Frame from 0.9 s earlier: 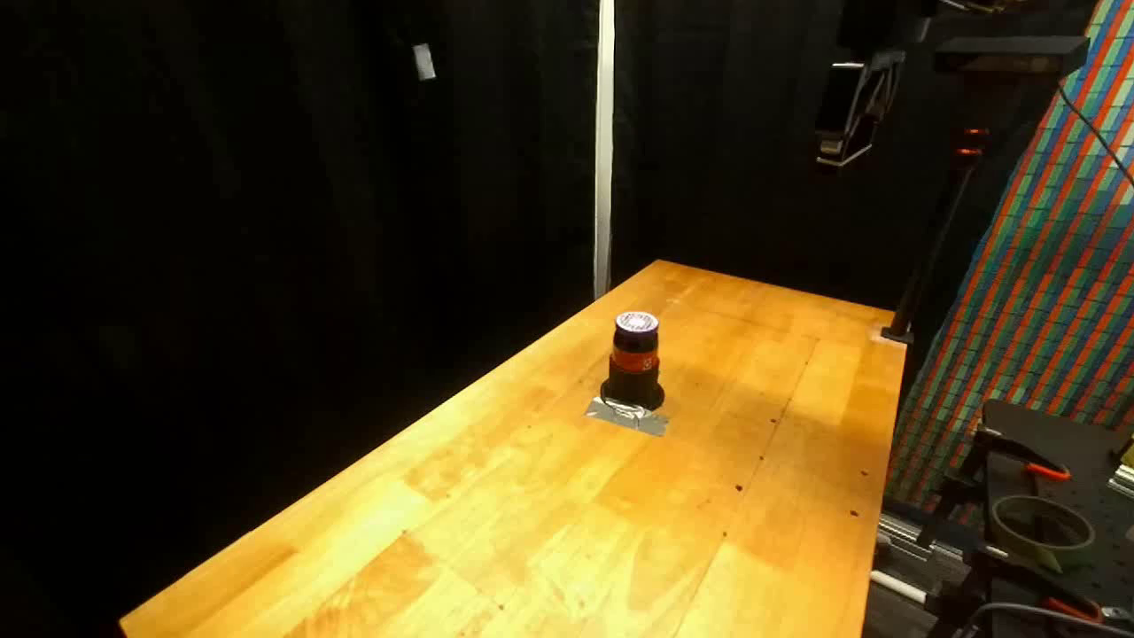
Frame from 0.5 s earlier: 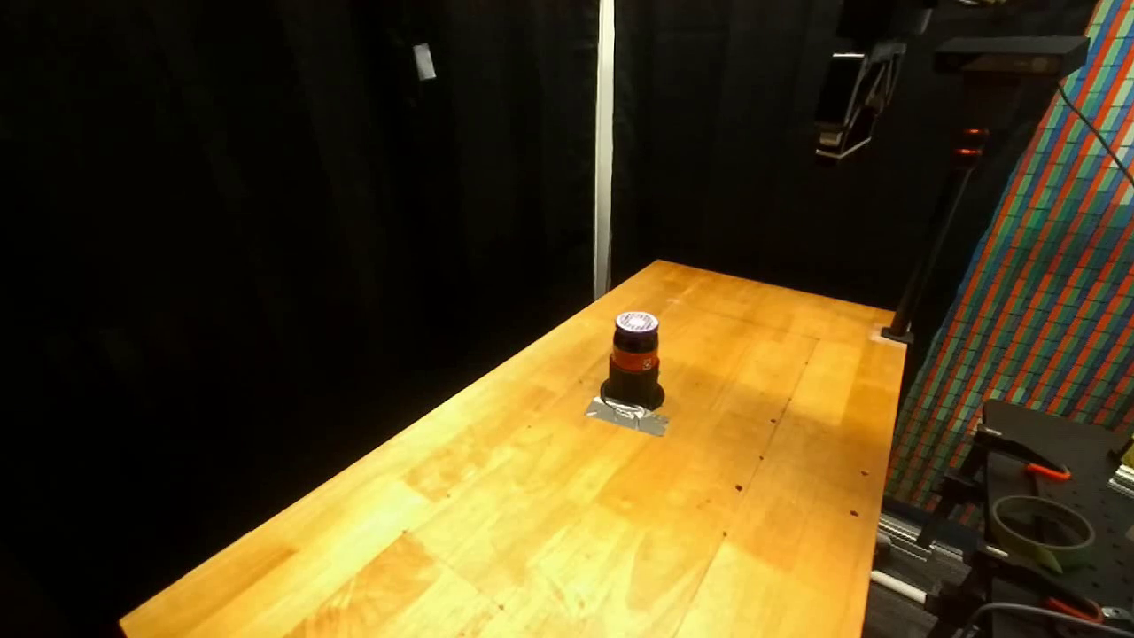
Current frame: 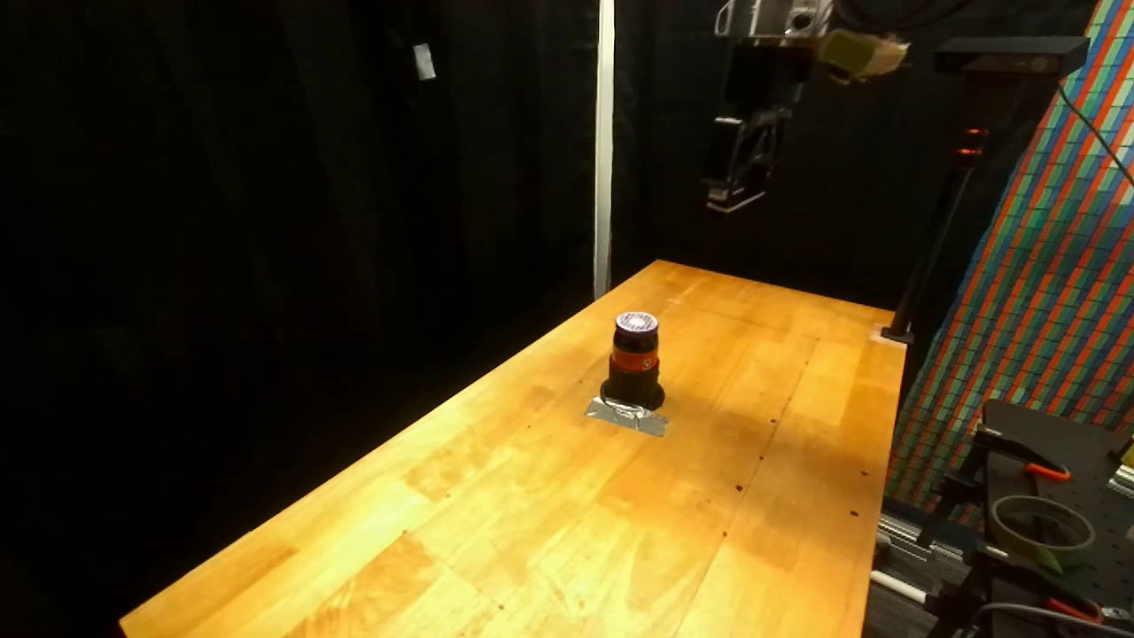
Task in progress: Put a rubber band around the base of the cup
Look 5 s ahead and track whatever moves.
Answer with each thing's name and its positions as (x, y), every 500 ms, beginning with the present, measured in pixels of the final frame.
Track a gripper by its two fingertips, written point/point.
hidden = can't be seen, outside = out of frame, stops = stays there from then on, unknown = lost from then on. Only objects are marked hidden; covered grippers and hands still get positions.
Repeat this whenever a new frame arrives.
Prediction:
rubber band: (735, 202) (683, 248) (631, 293) (624, 313) (635, 323) (645, 327) (650, 335) (650, 339) stops
gripper: (748, 201)/(716, 219) (661, 267)/(625, 287) (643, 291)/(607, 312) (642, 307)/(606, 329) (654, 318)/(617, 341) (667, 322)/(630, 345) (675, 331)/(640, 354) (671, 346)/(645, 364) (678, 359)/(671, 364) (665, 359)/(661, 362) (666, 351)/(663, 353)

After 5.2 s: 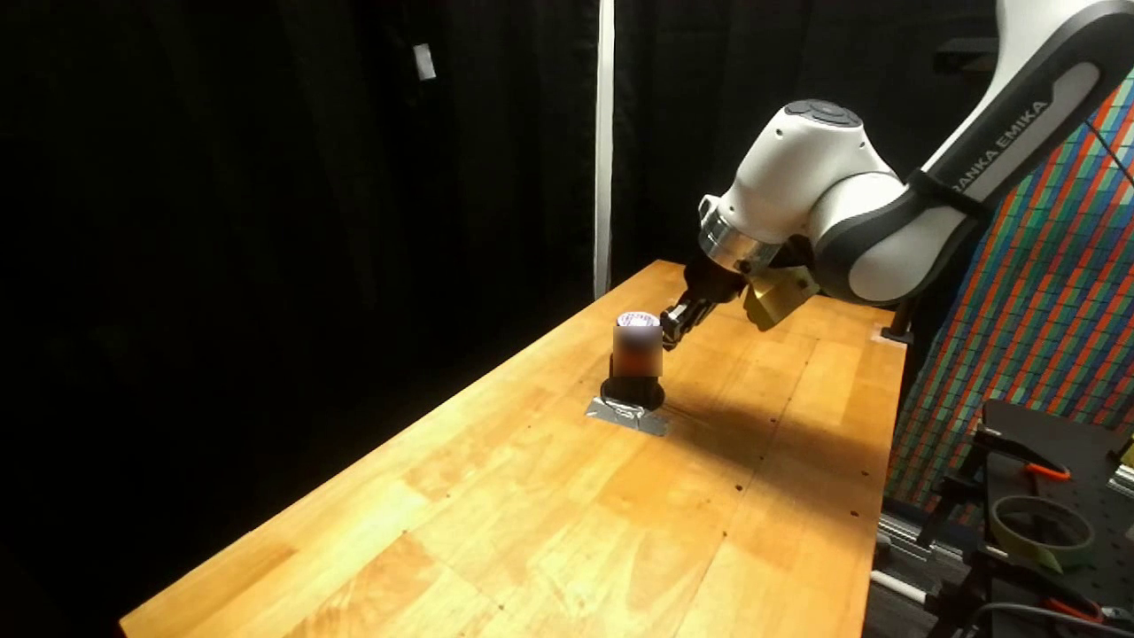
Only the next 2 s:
gripper: (667, 346)/(664, 348) (670, 333)/(668, 334) (682, 340)/(680, 341) (687, 334)/(684, 335) (690, 335)/(688, 335)

